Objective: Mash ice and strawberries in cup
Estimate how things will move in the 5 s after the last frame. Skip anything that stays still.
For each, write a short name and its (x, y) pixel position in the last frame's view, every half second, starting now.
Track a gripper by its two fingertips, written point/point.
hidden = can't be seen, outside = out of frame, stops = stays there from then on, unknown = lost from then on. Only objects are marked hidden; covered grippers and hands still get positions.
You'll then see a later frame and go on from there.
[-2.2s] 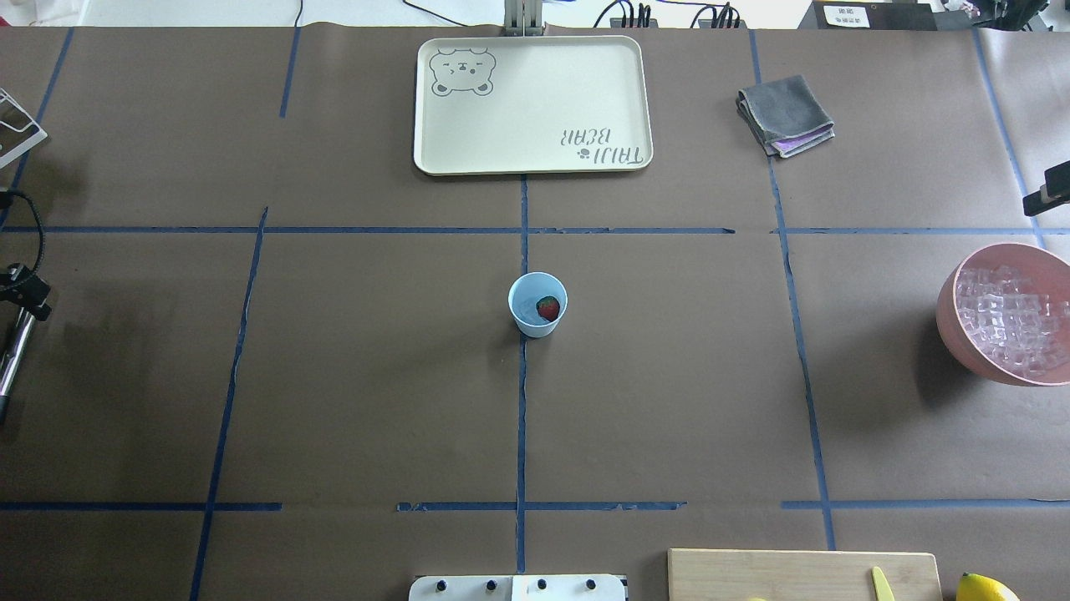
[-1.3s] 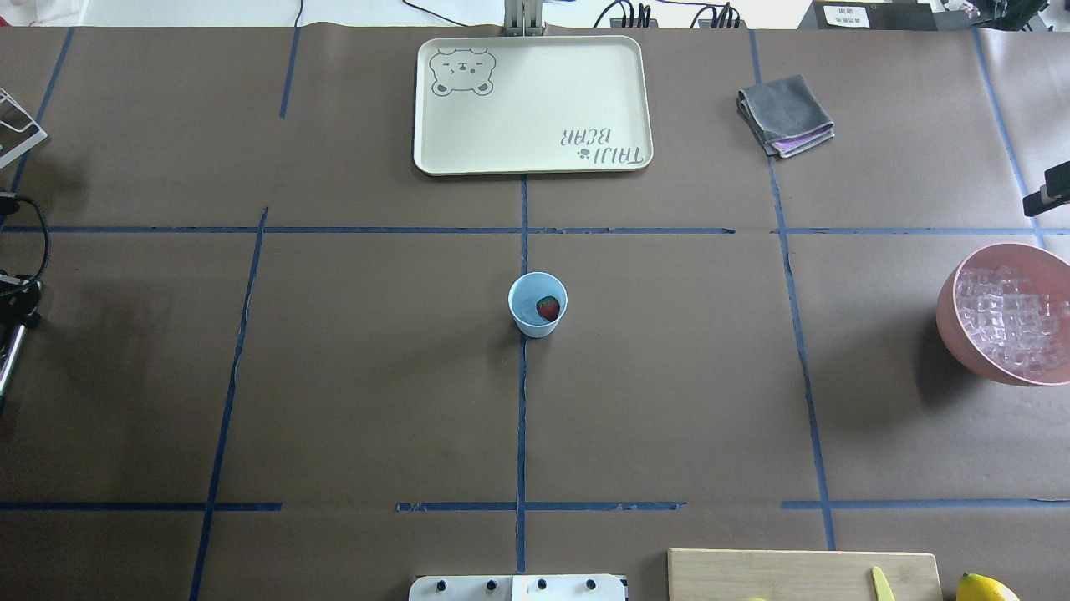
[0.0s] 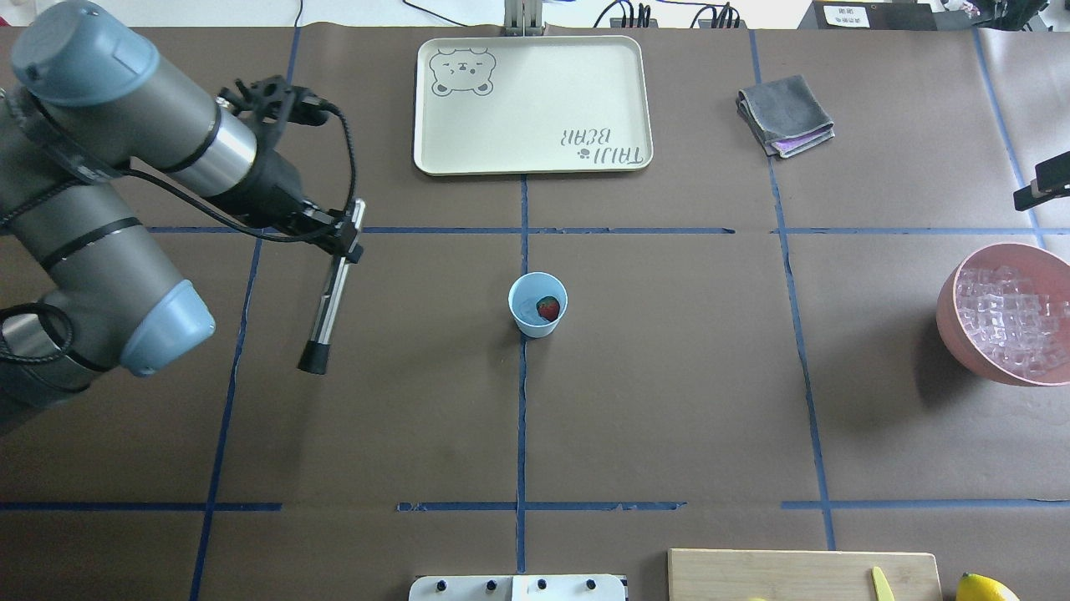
steel muddler with black tip: (334, 285) (459, 252) (520, 244) (534, 255) (542, 263) (550, 269) (559, 275) (566, 250) (505, 228) (354, 251) (193, 280)
robot's left gripper: (338, 251)/(355, 256) (472, 206)/(487, 216) (520, 216)/(539, 228) (530, 220)/(550, 233) (542, 238)/(561, 250) (546, 251)/(565, 264) (554, 248)/(573, 262) (568, 215)/(590, 231) (510, 192)/(532, 205) (335, 178)/(354, 186) (151, 217)/(172, 221)

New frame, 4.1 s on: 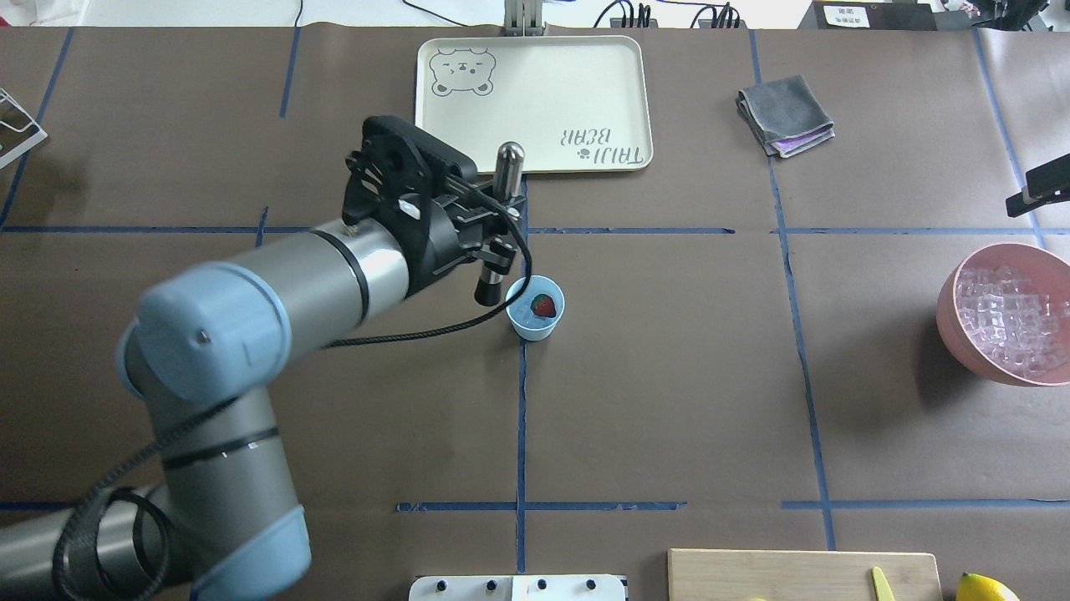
steel muddler with black tip: (498, 225) (337, 254) (176, 283) (15, 312) (1, 328) (3, 342) stops
robot's left gripper: (498, 189)/(519, 201) (314, 179)/(333, 187) (132, 225)/(152, 229) (8, 296)/(30, 299) outside/(20, 314) (10, 318)/(31, 320) (4, 317)/(35, 320) outside/(31, 279) outside outside outside
robot's right gripper: (1010, 210)/outside (1011, 211)/outside (1015, 218)/outside (1017, 221)/outside (1017, 221)/outside (1016, 220)/outside (1016, 220)/outside (1019, 224)/outside (1068, 243)/outside outside outside

